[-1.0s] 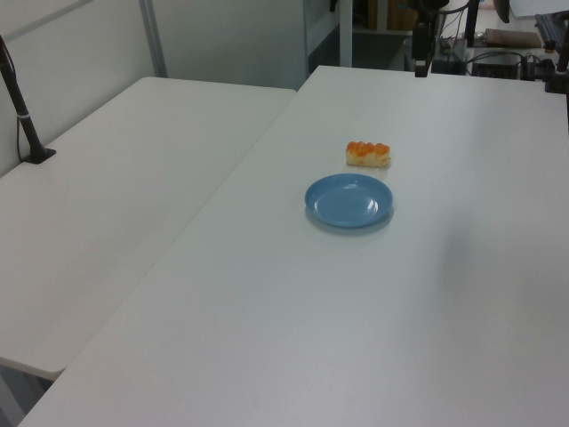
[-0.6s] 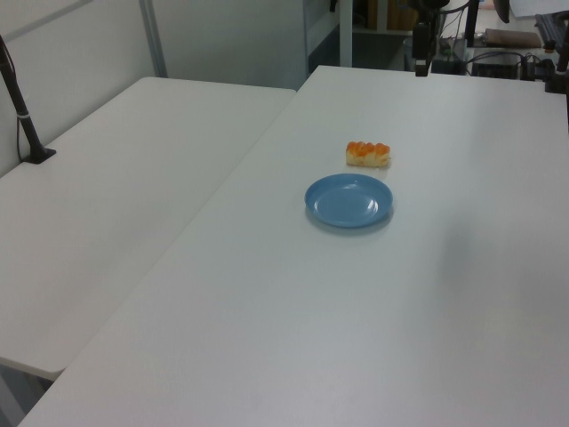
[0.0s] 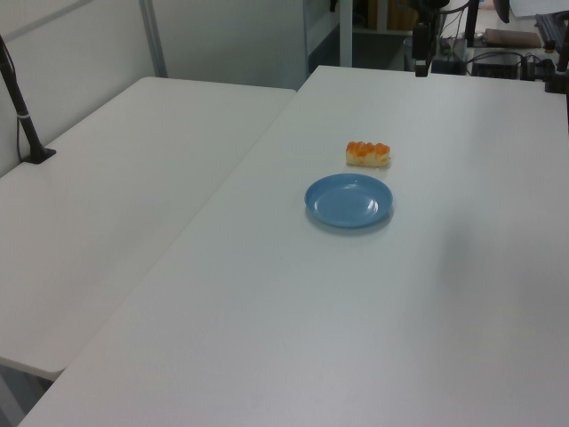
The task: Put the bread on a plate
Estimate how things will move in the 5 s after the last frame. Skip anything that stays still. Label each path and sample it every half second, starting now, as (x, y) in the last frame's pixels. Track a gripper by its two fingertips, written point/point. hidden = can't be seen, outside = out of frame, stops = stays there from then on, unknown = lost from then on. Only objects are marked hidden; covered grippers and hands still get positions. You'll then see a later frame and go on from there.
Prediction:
bread roll with orange top: (368, 155) (368, 155) (368, 155) (368, 155) (368, 155) (366, 150) (358, 147) (346, 170) (343, 193) (344, 199) (344, 199)
gripper: (430, 55)/(422, 75) (420, 59)/(413, 79) (398, 89)/(390, 106) (386, 122)/(377, 140) (385, 130)/(376, 148) (373, 150)/(364, 164) (366, 144)/(361, 151) (346, 172)/(339, 182) (346, 195)/(339, 208) (357, 157)/(344, 177) (412, 66)/(399, 85)

